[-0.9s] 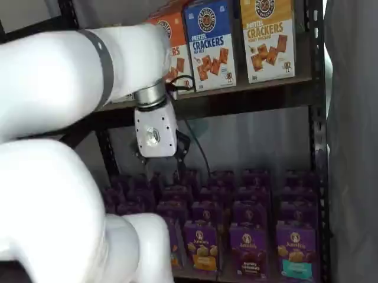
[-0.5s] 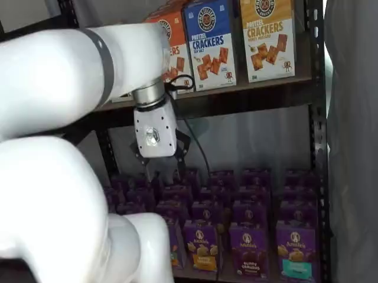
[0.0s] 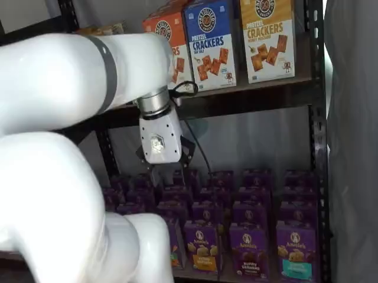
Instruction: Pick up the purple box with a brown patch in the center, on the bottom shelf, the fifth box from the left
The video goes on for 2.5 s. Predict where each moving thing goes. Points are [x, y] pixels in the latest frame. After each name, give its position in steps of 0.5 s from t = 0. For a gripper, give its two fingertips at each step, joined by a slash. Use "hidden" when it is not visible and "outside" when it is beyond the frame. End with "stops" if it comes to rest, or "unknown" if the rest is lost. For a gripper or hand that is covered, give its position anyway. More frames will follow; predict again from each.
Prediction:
gripper: [158, 181]/[187, 180] [161, 194]/[189, 195] [172, 213]/[199, 213] [185, 225]/[211, 225] [196, 231]/[220, 232] [206, 234]/[230, 234]

